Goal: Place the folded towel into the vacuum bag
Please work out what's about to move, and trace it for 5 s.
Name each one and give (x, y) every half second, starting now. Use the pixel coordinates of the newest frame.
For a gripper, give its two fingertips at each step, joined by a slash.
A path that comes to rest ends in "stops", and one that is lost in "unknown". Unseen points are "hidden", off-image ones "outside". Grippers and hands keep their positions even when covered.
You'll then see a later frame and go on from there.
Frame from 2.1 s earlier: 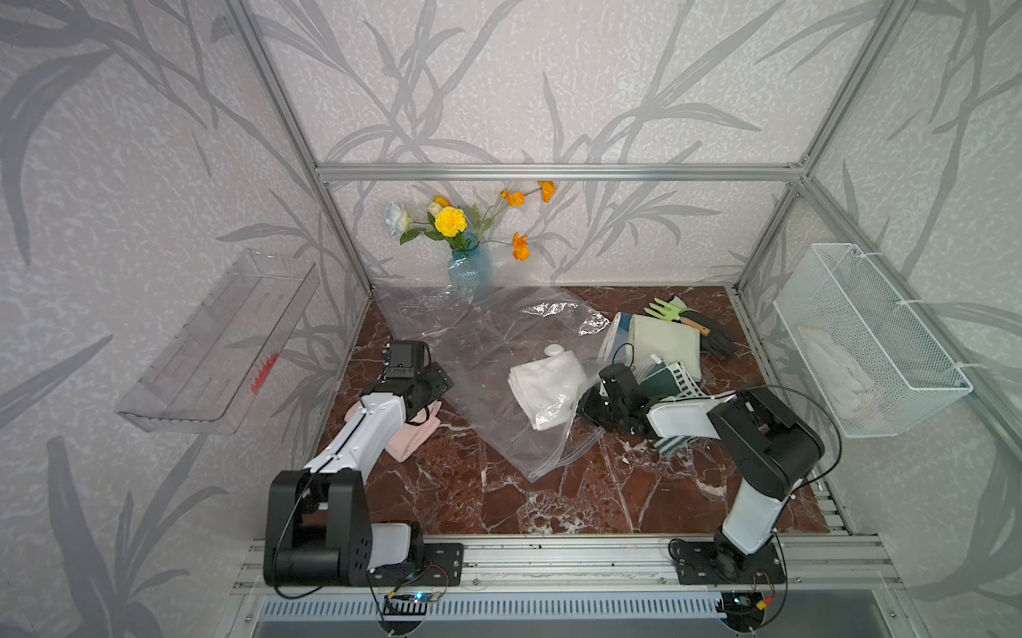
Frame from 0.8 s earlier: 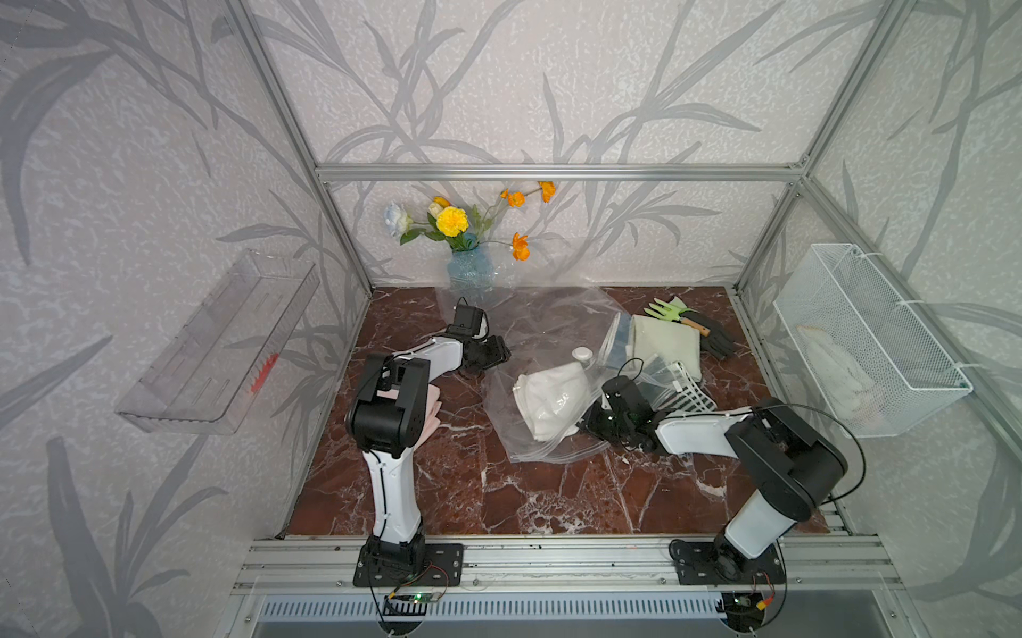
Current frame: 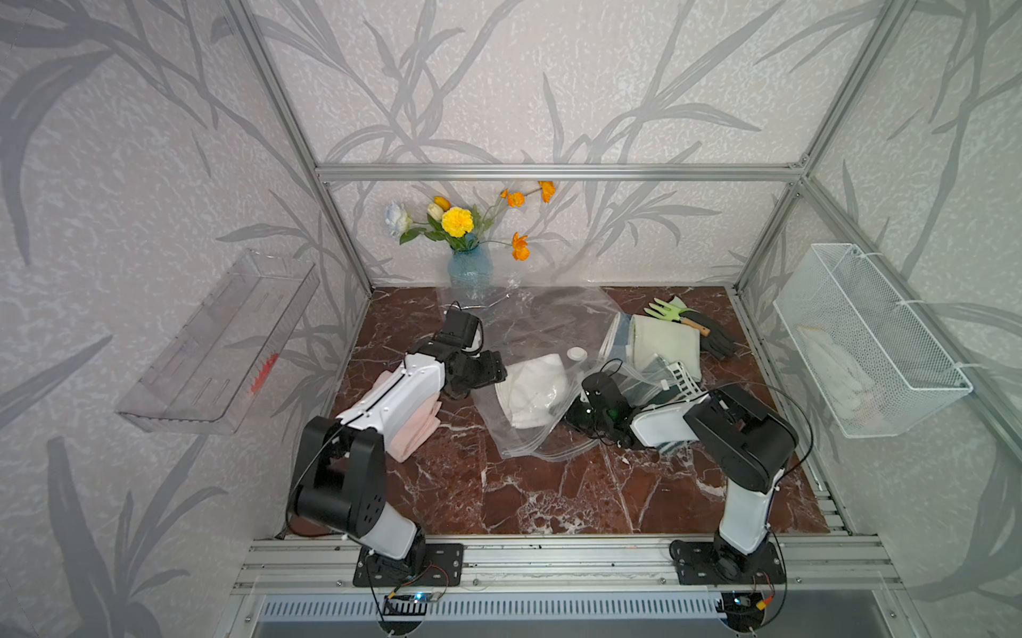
white folded towel: (532, 391) (532, 391) (532, 391) (532, 391) (532, 391) (532, 388) (530, 385) (529, 381) (511, 371) (494, 360) (490, 361)
robot's left gripper: (479, 383)/(507, 374) (558, 371)/(587, 383) (556, 374)/(584, 392) (562, 380)/(591, 399) (567, 378)/(571, 381) (559, 375)/(585, 394) (565, 379)/(586, 397) (572, 370)/(573, 370) (564, 375)/(564, 375) (563, 375)/(564, 376) (552, 384)/(572, 395)
robot's right gripper: (551, 411)/(554, 413) (549, 407)/(552, 410) (549, 407)/(552, 410) (551, 405)/(554, 409) (551, 406)/(553, 409) (550, 404)/(552, 406) (550, 404)/(552, 406) (545, 402)/(546, 404) (520, 387)/(522, 389) (508, 377)/(511, 379) (520, 393)/(535, 405)

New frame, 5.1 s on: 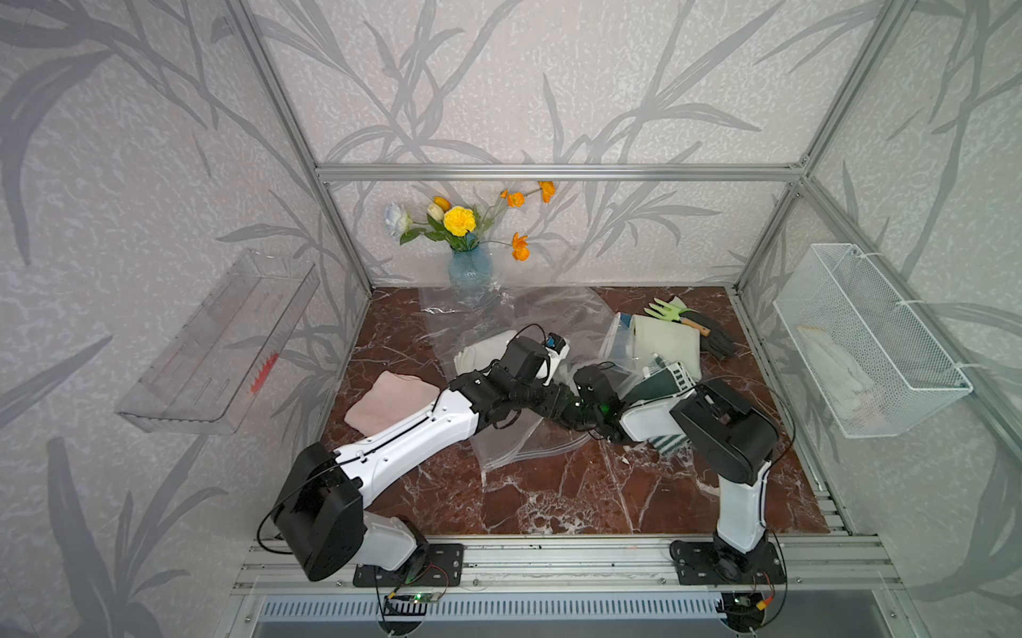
clear plastic vacuum bag: (521, 352) (524, 362) (532, 368) (542, 366) (552, 364) stops
white folded towel: (490, 362) (511, 392) (513, 386) (519, 381) (527, 374) stops
pink folded towel: (391, 408) (391, 408) (391, 408) (393, 413) (395, 419) (399, 416) (399, 415) (403, 415) (432, 405) (507, 351) (556, 410)
robot's left gripper: (550, 384)/(571, 395) (511, 362)/(534, 361) (503, 402)/(525, 398) (476, 411)/(497, 402) (415, 396)/(436, 380) (354, 434)/(373, 408) (354, 446)/(372, 419) (354, 444)/(371, 417) (347, 411)/(371, 383) (393, 366)/(420, 344) (454, 363)/(480, 347)
robot's right gripper: (526, 400)/(541, 411) (579, 435)/(600, 440) (609, 406)/(623, 405) (500, 391)/(509, 389) (513, 377)/(525, 376) (401, 422)/(432, 406) (411, 418)/(440, 404) (418, 411)/(421, 409) (425, 383)/(427, 382) (530, 313)/(532, 313) (536, 422)/(539, 421)

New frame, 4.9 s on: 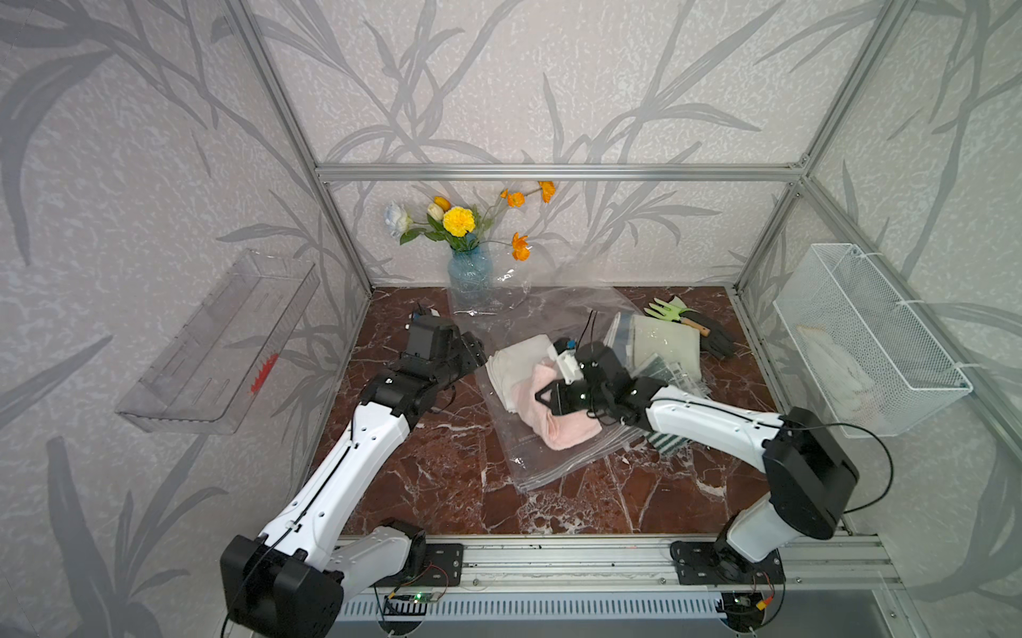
pink folded towel: (556, 408) (557, 417) (557, 421) (557, 423) (558, 428) (561, 428) (561, 424) (558, 424) (549, 430) (568, 421) (607, 401)
robot's left gripper: (453, 359)/(479, 343) (475, 385)/(501, 370) (512, 414)/(536, 403) (548, 408)/(562, 403) (542, 419)/(554, 414) (553, 422)/(560, 418) (557, 439)/(564, 436) (538, 432)/(544, 428) (514, 436)/(521, 432) (503, 427)/(510, 423) (494, 408)/(510, 405)
robot's right gripper: (536, 397)/(538, 396) (568, 425)/(588, 427) (568, 413)/(592, 414) (567, 420)/(576, 421) (571, 417)/(573, 417) (571, 415)/(574, 415) (571, 408)/(574, 407) (559, 422)/(562, 422) (541, 433)/(551, 426) (533, 443)/(553, 426) (551, 420)/(556, 417)

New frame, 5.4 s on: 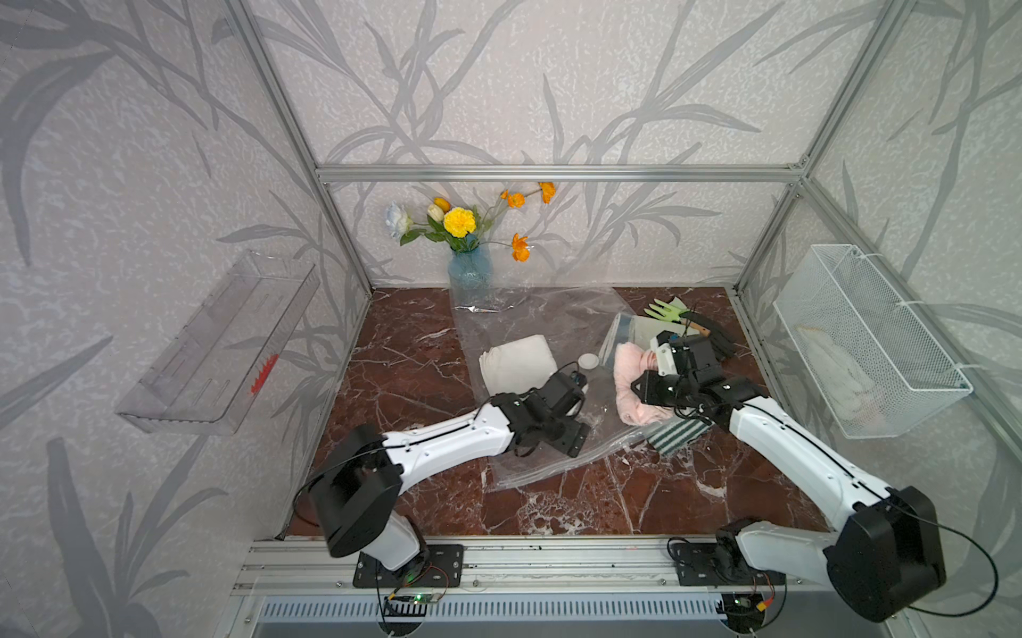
white folded towel: (519, 370) (519, 370) (519, 370) (519, 370) (519, 370) (505, 364) (500, 362) (500, 362) (508, 362) stops
pink folded towel: (639, 386) (658, 380) (663, 378) (676, 367) (671, 370) (669, 374) (638, 374) (635, 381) (620, 394) (595, 418) (578, 439)
robot's left gripper: (554, 419)/(583, 437) (604, 397)/(631, 428) (605, 403)/(631, 436) (617, 400)/(646, 433) (616, 402)/(641, 434) (579, 407)/(597, 433) (553, 408)/(570, 426) (534, 421)/(545, 432) (557, 406)/(558, 407) (568, 382)/(568, 383) (570, 383)/(571, 383)
robot's right gripper: (631, 386)/(637, 387) (651, 381)/(657, 383) (656, 381)/(662, 382) (673, 366)/(680, 368) (664, 372)/(670, 374) (665, 376)/(671, 378) (640, 373)/(646, 374) (630, 390)/(636, 390) (620, 401)/(626, 399) (598, 449)/(603, 448) (553, 434)/(577, 431)

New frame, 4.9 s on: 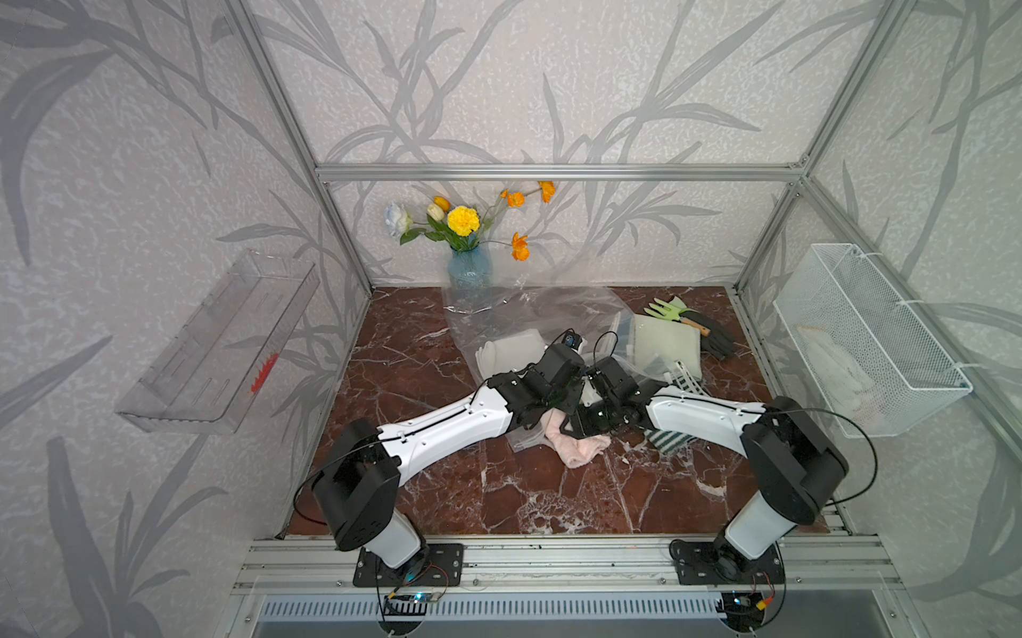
clear plastic vacuum bag: (541, 349) (541, 352) (541, 352) (541, 352) (540, 353) (528, 353) (517, 355) (513, 360) (509, 364) (512, 372) (515, 377)
white folded towel: (514, 362) (514, 365) (514, 365) (514, 365) (512, 364) (496, 355) (481, 350) (473, 356) (465, 362) stops
pink folded towel: (575, 437) (590, 446) (589, 451) (582, 451) (562, 429) (537, 407) (515, 392) (512, 398) (509, 404) stops
robot's left gripper: (570, 382)/(571, 383) (568, 398)/(568, 398) (572, 401)/(573, 401) (575, 403)/(576, 404) (577, 403)/(578, 404) (574, 401)/(575, 402) (577, 404)/(577, 404) (577, 405)/(579, 406) (556, 406)/(581, 415) (489, 392)/(515, 386) (445, 426)/(471, 410)
robot's right gripper: (561, 430)/(573, 428) (585, 441)/(611, 443) (591, 444)/(619, 453) (600, 469)/(612, 476) (569, 424)/(571, 426) (543, 412)/(545, 414) (533, 415)/(535, 416) (525, 414)/(527, 415) (522, 408)/(538, 416) (586, 422)/(605, 426) (538, 377)/(548, 375)

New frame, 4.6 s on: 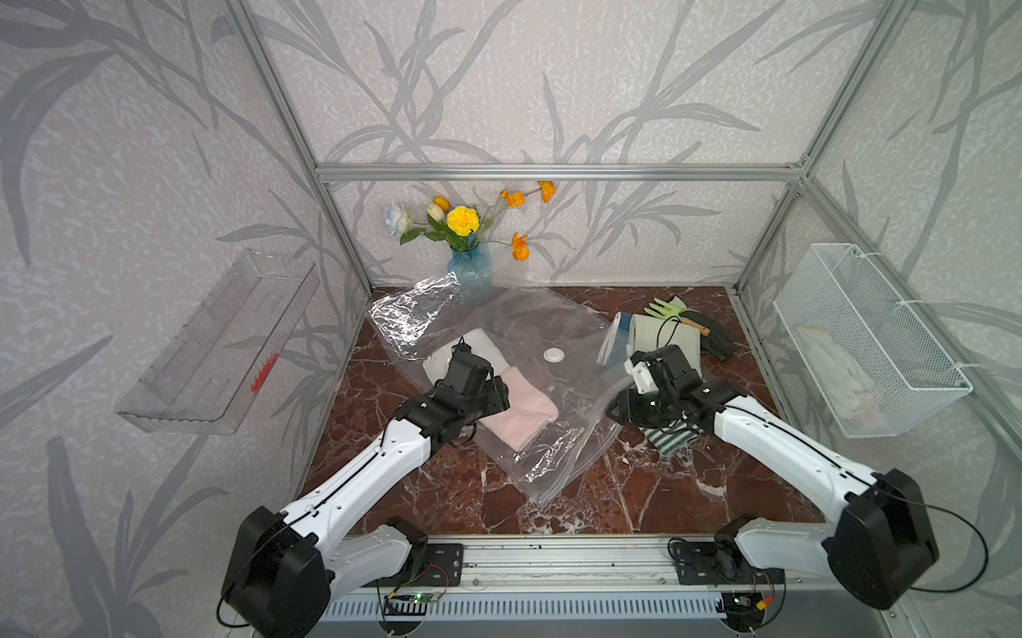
clear plastic vacuum bag: (513, 373) (516, 378) (524, 389) (530, 396) (536, 402) (539, 407) (529, 406) stops
white folded towel: (465, 364) (468, 364) (480, 365) (485, 367) (489, 369) (489, 370) (476, 370) stops
pink folded towel: (514, 408) (513, 410) (509, 422) (503, 428) (497, 432) (490, 435) (481, 435) stops
robot's left gripper: (480, 397)/(506, 389) (438, 433)/(464, 415) (446, 424)/(470, 406) (447, 400)/(470, 383) (511, 389)/(537, 382) (532, 393)/(556, 387) (512, 390)/(536, 384) (502, 378)/(531, 376) (497, 389)/(525, 386) stops
robot's right gripper: (605, 415)/(621, 417) (519, 383)/(528, 381) (504, 416)/(519, 415) (497, 419)/(515, 419) (588, 416)/(597, 417) (578, 413)/(586, 413) (589, 403)/(605, 404) (636, 419)/(647, 420) (624, 414)/(637, 415) (612, 401)/(620, 402) (605, 398)/(606, 398)

